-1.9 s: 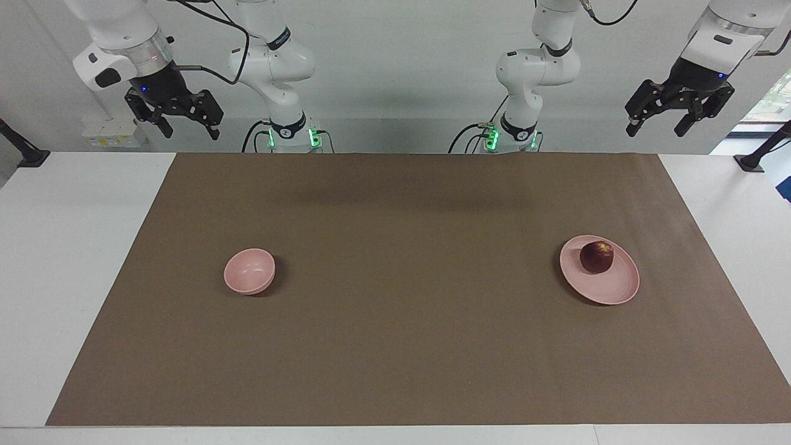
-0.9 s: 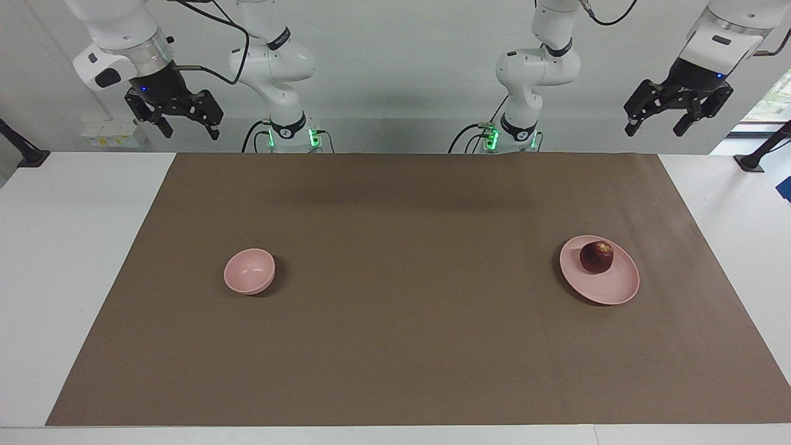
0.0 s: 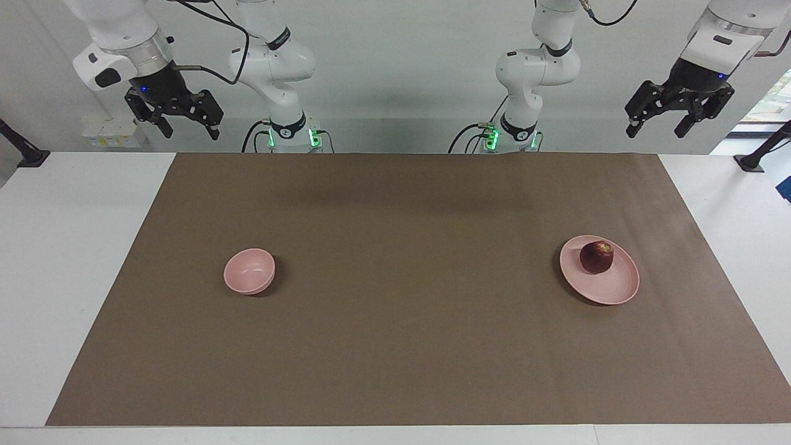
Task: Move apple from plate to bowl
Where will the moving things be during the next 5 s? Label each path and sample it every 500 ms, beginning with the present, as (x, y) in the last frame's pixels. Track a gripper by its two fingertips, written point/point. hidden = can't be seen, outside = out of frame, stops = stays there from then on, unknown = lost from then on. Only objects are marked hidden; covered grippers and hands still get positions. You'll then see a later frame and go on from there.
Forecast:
dark red apple: (597, 257) (597, 257) (597, 257) (597, 257) (596, 257) (599, 256) (609, 254) (590, 246) (546, 238) (495, 226) (454, 208)
robot's left gripper: (632, 134)/(677, 134) (619, 169)/(662, 168) (600, 212)/(639, 211) (595, 237)/(630, 235) (581, 254)/(613, 251) (585, 256)/(608, 254) (598, 258)/(622, 257) (583, 236)/(607, 238) (537, 230)/(558, 235) (487, 217)/(507, 225) (447, 198)/(467, 208)
robot's right gripper: (171, 134)/(215, 136) (171, 134)/(215, 136) (171, 134)/(215, 136) (171, 134)/(215, 136) (171, 134)/(215, 136) (171, 134)/(215, 136) (171, 134)/(215, 136) (171, 134)/(215, 136) (168, 134)/(211, 136) (220, 160)/(256, 151) (263, 190)/(286, 186)

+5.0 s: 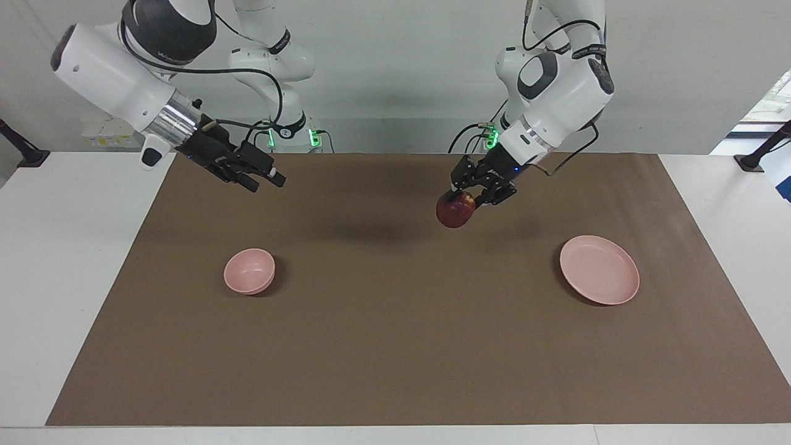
dark red apple: (455, 209) (438, 201) (425, 195) (415, 189) (413, 189) (413, 189) (414, 189) (415, 190) (414, 190) (387, 197) (344, 213)
robot's left gripper: (449, 199)/(469, 209) (429, 190)/(450, 201) (417, 183)/(437, 194) (409, 179)/(429, 190) (405, 178)/(426, 189) (406, 179)/(427, 191) (406, 179)/(427, 191) (406, 180)/(427, 191) (407, 180)/(427, 192) (401, 174)/(430, 191) (429, 190)/(463, 205)
robot's right gripper: (259, 188)/(284, 184) (317, 204)/(323, 216) (342, 202)/(341, 222) (377, 191)/(382, 213) (389, 182)/(395, 204) (400, 181)/(406, 202) (405, 182)/(411, 202) (409, 184)/(415, 202) (410, 185)/(415, 201) (384, 191)/(388, 207) (345, 206)/(350, 220)

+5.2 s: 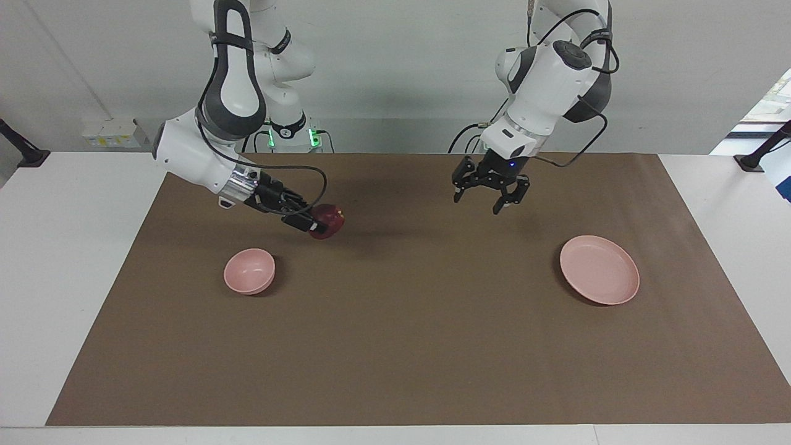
dark red apple: (325, 221) (278, 241) (250, 257) (248, 265) (248, 267) stops
robot's left gripper: (456, 201)/(492, 212) (528, 192)/(571, 196) (561, 170)/(607, 173) (575, 173)/(621, 175) (587, 172)/(634, 173) (608, 163)/(655, 164) (608, 150)/(656, 150) (612, 149)/(658, 149) (628, 150)/(672, 147) stops
robot's right gripper: (319, 216)/(326, 229) (264, 238)/(279, 248) (232, 257)/(255, 264) (230, 260)/(254, 267) (237, 263)/(260, 269) (233, 262)/(260, 270) (220, 258)/(252, 266) (194, 197)/(233, 203) (181, 136)/(225, 140) (175, 129)/(220, 127) (173, 133)/(218, 133)

